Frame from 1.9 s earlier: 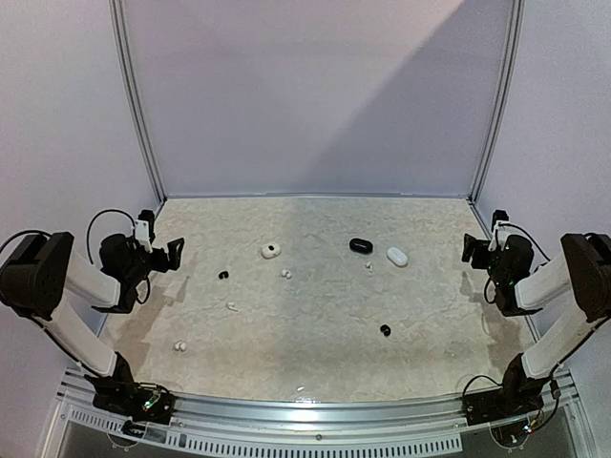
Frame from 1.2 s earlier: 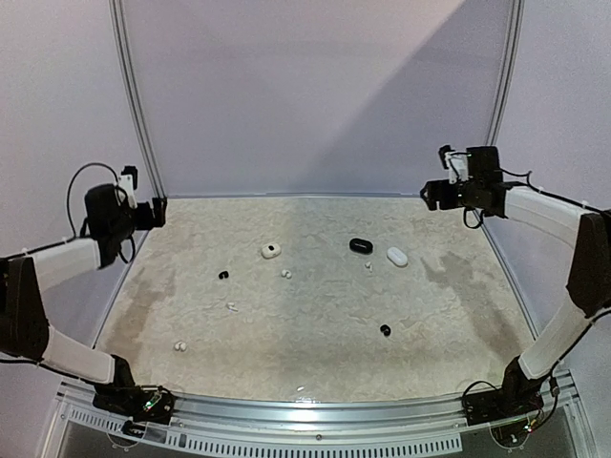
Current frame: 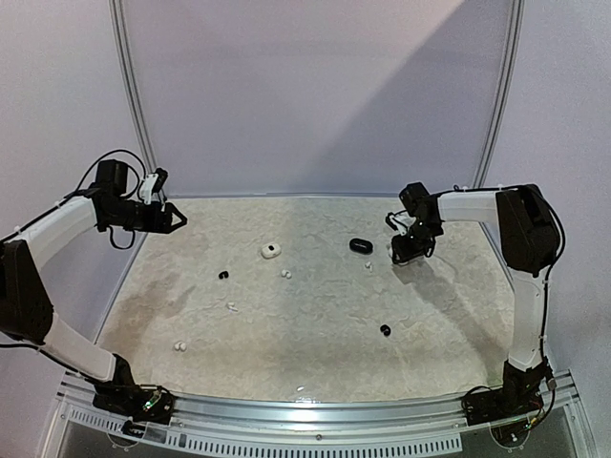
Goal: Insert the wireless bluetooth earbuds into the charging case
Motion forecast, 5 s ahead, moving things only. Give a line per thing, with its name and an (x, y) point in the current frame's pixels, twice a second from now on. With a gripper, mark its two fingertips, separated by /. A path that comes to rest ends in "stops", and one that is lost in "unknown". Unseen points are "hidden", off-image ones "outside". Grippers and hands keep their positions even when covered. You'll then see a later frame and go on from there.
white oblong charging case: (397, 255) (333, 198) hidden hidden hidden hidden hidden hidden (242, 182) (242, 191) (242, 194)
robot's left gripper: (167, 220)/(186, 221) (213, 194)/(225, 199) (237, 177)/(243, 184) (244, 173)/(248, 176) (240, 176)/(247, 181) (241, 180)/(245, 184) (241, 179)/(244, 181) (241, 177)/(243, 179) (237, 187)/(237, 194) (238, 195)/(238, 202) (239, 196)/(238, 204)
robot's right gripper: (395, 260)/(405, 257) (335, 209)/(344, 197) (262, 185)/(269, 168) (256, 195)/(261, 177) (247, 193)/(253, 175) (244, 184)/(251, 165) (243, 184)/(250, 166) (242, 186)/(251, 164) (257, 200)/(271, 162) (249, 204)/(253, 186) (249, 206)/(250, 199)

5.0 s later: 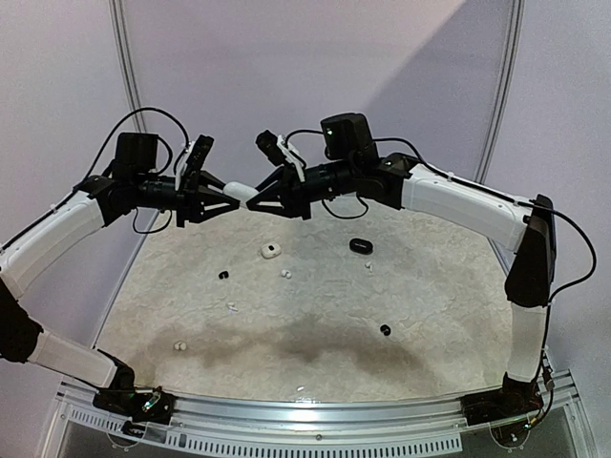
white oblong charging case: (242, 194) (259, 192) (263, 206) (262, 204) (262, 205) (262, 211) (267, 221) (268, 215) (270, 216) (251, 207) (234, 200)
robot's left gripper: (239, 197)/(238, 204) (238, 209)/(237, 233) (248, 199)/(246, 217) (252, 205)/(252, 215) (254, 205)/(254, 214) (254, 211)/(254, 221) (255, 223)/(255, 233) (257, 218)/(257, 226) (259, 220)/(260, 227) (240, 212)/(242, 217) (224, 208)/(226, 212)
robot's right gripper: (249, 206)/(250, 200) (267, 203)/(269, 195) (274, 214)/(275, 205) (272, 213)/(273, 204) (266, 214)/(270, 196) (265, 217)/(270, 200) (263, 212)/(270, 195) (264, 205)/(272, 189) (257, 193)/(269, 174) (282, 171)/(297, 165) (284, 242)/(297, 239)

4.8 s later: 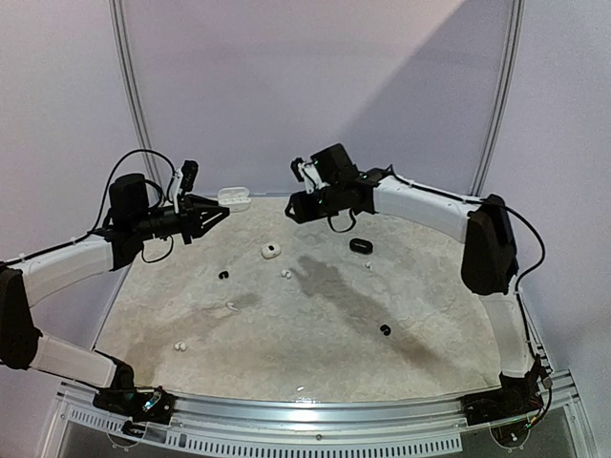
white oblong charging case: (234, 199) (234, 202) (234, 202) (234, 202) (234, 203) (234, 205) (237, 211) (243, 226) (247, 233) (251, 237) (253, 236)
white earbud: (286, 274) (286, 274) (286, 274) (285, 277) hidden hidden hidden (269, 201) (250, 210) (239, 223) (242, 231)
robot's left gripper: (224, 207)/(227, 211) (223, 209)/(226, 214) (223, 209)/(226, 214) (223, 209)/(226, 214) (223, 210)/(226, 215) (223, 211)/(226, 216) (226, 215)/(228, 221) (233, 230)/(232, 239) (235, 237)/(234, 246) (242, 235)/(241, 245) (243, 235)/(242, 245)
robot's right gripper: (286, 213)/(299, 210) (287, 262)/(295, 259) (285, 269)/(292, 266) (286, 274)/(292, 271) (282, 278)/(287, 275) (278, 287)/(280, 285) (285, 283)/(287, 281) (281, 203)/(282, 201) (251, 209)/(251, 208) (246, 233)/(246, 232) (248, 233)/(248, 232)

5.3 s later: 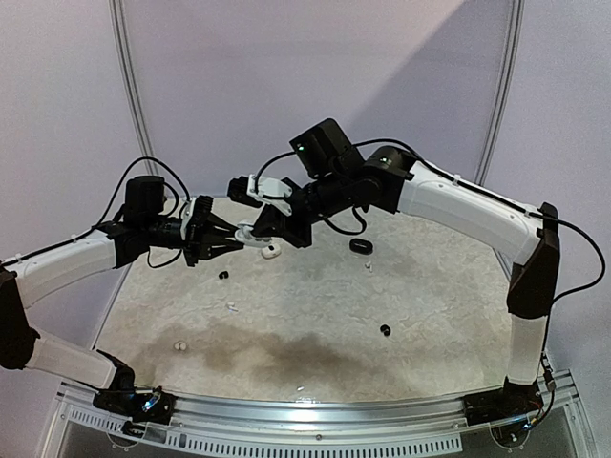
white oblong charging case: (253, 236) (253, 234) (253, 234) (253, 234) (250, 228) (236, 217) (182, 198) (144, 210) (143, 225) stops
white earbud: (244, 232) (246, 234) (246, 233) (246, 233) (243, 229) (230, 220) (184, 199) hidden hidden hidden hidden
robot's left gripper: (243, 235)/(242, 245) (243, 234)/(242, 244) (243, 234)/(242, 244) (243, 232)/(242, 243) (243, 231)/(243, 241) (230, 221)/(231, 227) (174, 208)/(178, 211) (137, 222)/(143, 224) (138, 237)/(145, 239) stops
robot's right gripper: (254, 234)/(254, 233) (263, 232)/(263, 230) (267, 235)/(267, 234) (266, 238)/(266, 234) (266, 240)/(267, 229) (255, 206)/(261, 189) (243, 210)/(258, 191) (188, 305)/(208, 285) (175, 352)/(193, 325) (181, 351)/(189, 333) (179, 351)/(183, 343)

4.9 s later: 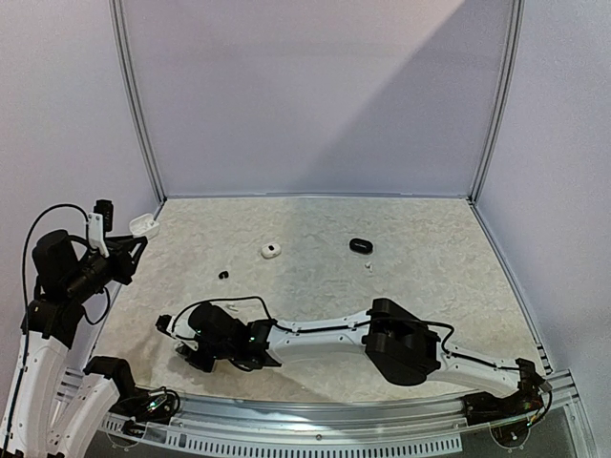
white earbud: (180, 346) (190, 350) (226, 356) (269, 361) (280, 361) (280, 361) (280, 361) (280, 361) (280, 361) (280, 362) (281, 366)
robot's right gripper: (179, 351)/(183, 343) (186, 353)/(188, 347) (227, 356)/(229, 351) (281, 362)/(282, 356) (280, 368)/(286, 345) (264, 330)/(272, 318) (278, 350)/(287, 339) (279, 351)/(287, 339) (280, 353)/(287, 343) (277, 359)/(283, 352) (278, 364)/(282, 358)

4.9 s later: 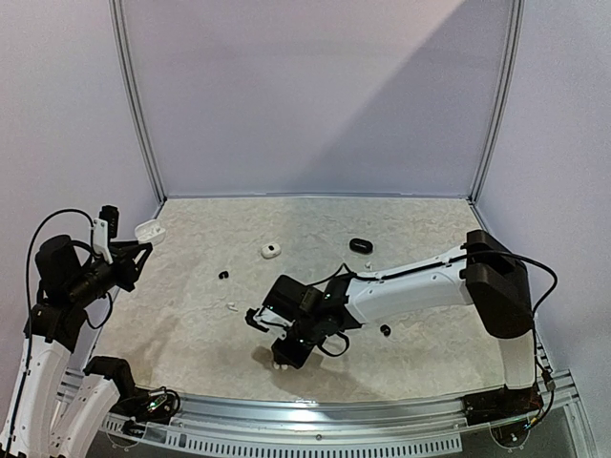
white oblong charging case: (150, 233) (150, 233) (153, 236) (175, 259) (198, 284) (206, 293) (205, 294) (205, 294) (205, 294) (207, 295) (201, 293)
white earbud: (281, 365) (283, 369) (285, 373) (248, 339) (207, 303) (192, 290) (194, 291) (195, 291) (194, 290) hidden hidden
robot's left gripper: (145, 244)/(151, 246) (145, 244)/(151, 247) (146, 246)/(153, 248) (176, 266)/(179, 273) (196, 290)/(195, 301) (197, 289)/(197, 300) (196, 290)/(196, 301) (196, 291)/(196, 302) (197, 290)/(197, 301) (198, 292)/(198, 302) (190, 294)/(191, 306)
robot's right gripper: (278, 363)/(282, 357) (278, 371)/(281, 366) (279, 372)/(281, 370) (243, 308)/(244, 305) (198, 271)/(198, 269) (192, 290)/(193, 288) (194, 287)/(194, 285) (195, 289)/(195, 287) (196, 296)/(197, 286) (190, 296)/(193, 278) (187, 240)/(199, 226)

